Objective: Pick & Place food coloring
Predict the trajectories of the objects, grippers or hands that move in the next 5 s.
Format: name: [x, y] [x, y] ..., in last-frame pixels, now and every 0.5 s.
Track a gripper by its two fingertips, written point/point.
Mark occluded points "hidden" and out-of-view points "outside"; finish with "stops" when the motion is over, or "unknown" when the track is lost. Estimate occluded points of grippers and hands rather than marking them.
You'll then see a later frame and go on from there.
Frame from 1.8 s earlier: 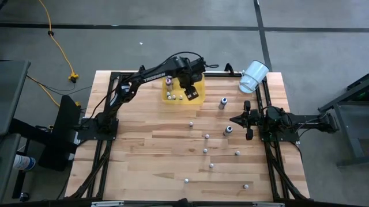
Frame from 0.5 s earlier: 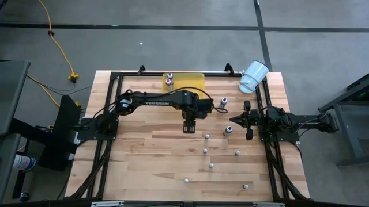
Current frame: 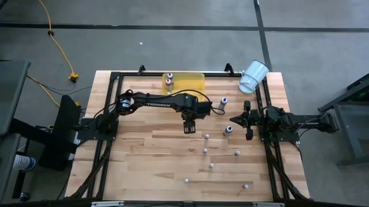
robot's left gripper: [189, 116]/[190, 122] [189, 118]/[190, 124] [191, 120]/[191, 126] [190, 121]/[191, 127] [191, 122]/[191, 124] [191, 117]/[191, 118] [191, 111]/[191, 113] [189, 103]/[190, 104] [184, 92]/[185, 94] stops

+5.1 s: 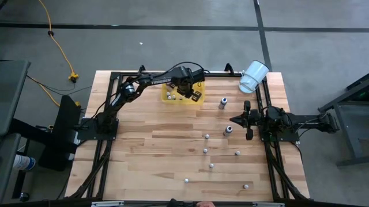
robot's left gripper: [185, 94]/[187, 95] [187, 96]/[189, 97] [185, 97]/[187, 98] [185, 98]/[187, 99] [184, 96]/[188, 100] [189, 91]/[194, 95] [196, 95]/[198, 100] [195, 108]/[197, 114] [198, 122]/[199, 129] [202, 126]/[201, 133] [208, 133]/[204, 139]

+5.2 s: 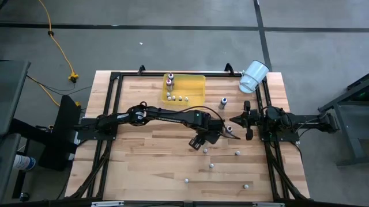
robot's left gripper: [209, 135]/[205, 140] [211, 133]/[206, 138] [210, 134]/[206, 139] [209, 134]/[206, 137] [208, 136]/[207, 137] [202, 132]/[202, 133] [198, 129]/[198, 131] [195, 118]/[195, 120] [190, 98]/[191, 99] [183, 89]/[184, 90] [178, 90]/[179, 91]

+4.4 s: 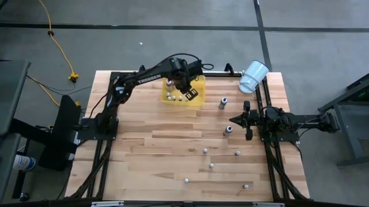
robot's left gripper: [184, 89]/[185, 90] [178, 90]/[179, 91] [178, 92]/[179, 92] [177, 93]/[178, 94] [176, 93]/[178, 95] [176, 93]/[178, 95] [179, 92]/[181, 94] [180, 85]/[185, 91] [184, 76]/[190, 83] [193, 86]/[196, 95] [200, 101]/[201, 112]

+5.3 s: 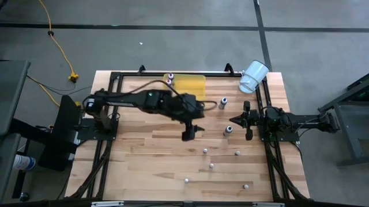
robot's left gripper: [205, 115]/[205, 127] [213, 126]/[212, 138] [210, 137]/[204, 146] [211, 144]/[204, 151] [210, 146]/[203, 153] [210, 146]/[204, 154] [208, 146]/[202, 154] [210, 148]/[204, 156] [210, 148]/[204, 156] [209, 148]/[205, 155] [208, 151]/[205, 154]

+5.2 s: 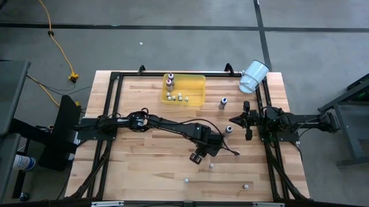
robot's left gripper: [208, 150]/[206, 154] [207, 152]/[206, 152] [206, 149]/[206, 150] [205, 138]/[205, 139] [201, 123]/[201, 124] [192, 101]/[193, 103] [192, 91]/[193, 92] [187, 90]/[188, 90] [186, 92]/[186, 93] stops

